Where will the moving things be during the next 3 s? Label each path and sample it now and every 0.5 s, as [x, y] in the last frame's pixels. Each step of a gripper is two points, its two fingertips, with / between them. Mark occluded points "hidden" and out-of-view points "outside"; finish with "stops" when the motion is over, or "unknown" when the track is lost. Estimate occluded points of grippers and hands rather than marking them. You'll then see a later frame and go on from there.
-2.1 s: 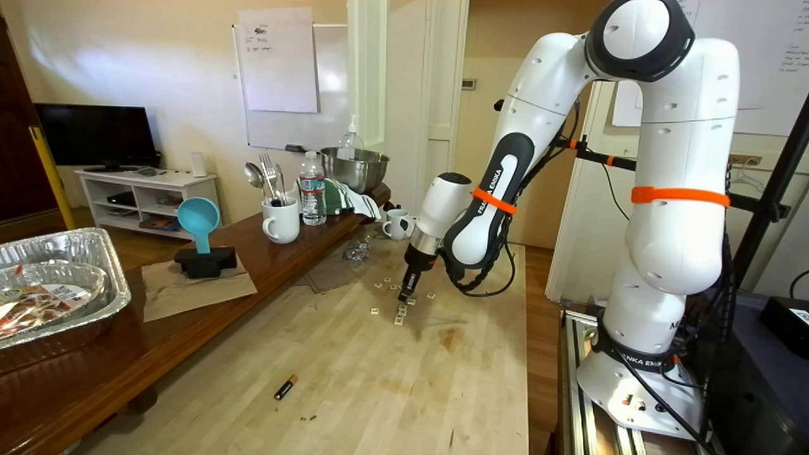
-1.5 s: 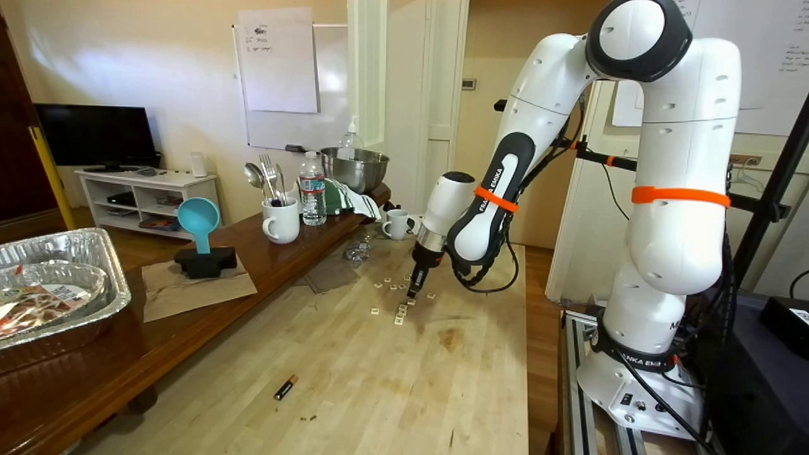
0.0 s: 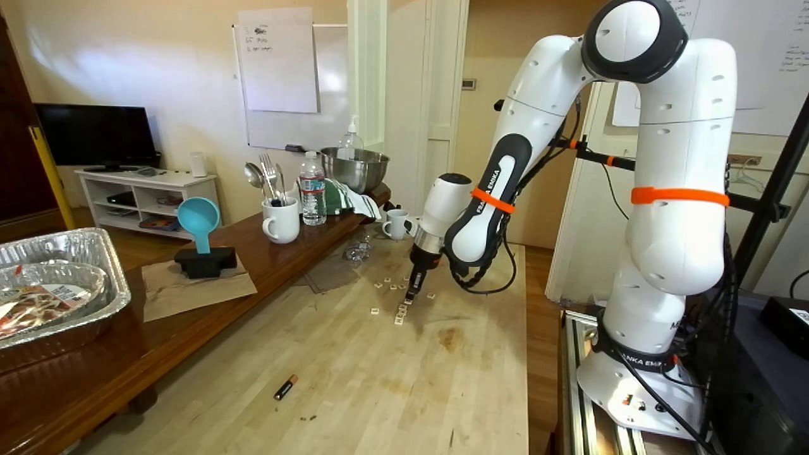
gripper: [409, 298]/[409, 298] [406, 298]/[406, 299] [404, 300]/[404, 300] [404, 300]/[404, 300] [403, 296]/[403, 296] [401, 292]/[401, 293] [408, 302]/[406, 315]

